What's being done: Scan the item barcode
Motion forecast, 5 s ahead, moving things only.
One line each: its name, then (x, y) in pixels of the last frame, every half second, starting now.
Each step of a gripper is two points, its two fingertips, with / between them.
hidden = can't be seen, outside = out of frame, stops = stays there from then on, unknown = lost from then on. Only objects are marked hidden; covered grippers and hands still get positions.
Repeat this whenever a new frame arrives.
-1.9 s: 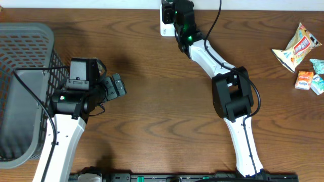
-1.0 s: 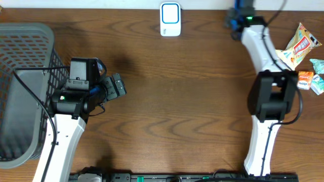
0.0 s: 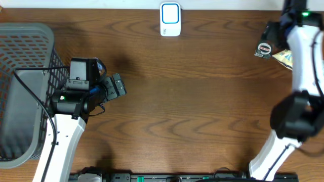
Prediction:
right gripper: (268, 34)/(295, 42) (260, 44)/(289, 53) (256, 61)/(288, 66) (253, 78)/(288, 80) (251, 93)/(288, 91) (251, 93)/(288, 91) (250, 97)/(287, 94) (243, 110)/(276, 101) (213, 129)/(231, 104) (210, 130)/(228, 106) (207, 131)/(225, 107)

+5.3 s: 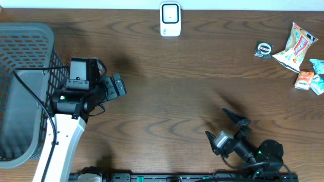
right gripper: (206, 131)/(223, 108) (212, 121)/(241, 108) (219, 114)/(249, 104) (225, 106)/(257, 98) (227, 104)/(259, 98) stops

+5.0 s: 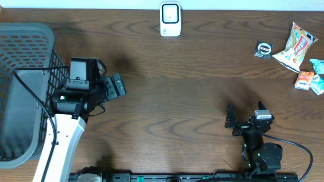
left gripper: (90, 94)/(120, 84) (90, 94)/(120, 84) (91, 96)/(121, 87) (92, 104)/(122, 95) (95, 110)/(126, 102) (105, 108)/(136, 106) (102, 104)/(130, 105) (97, 101)/(123, 104) (90, 101)/(117, 102) (84, 102)/(113, 102) (82, 103)/(111, 102)

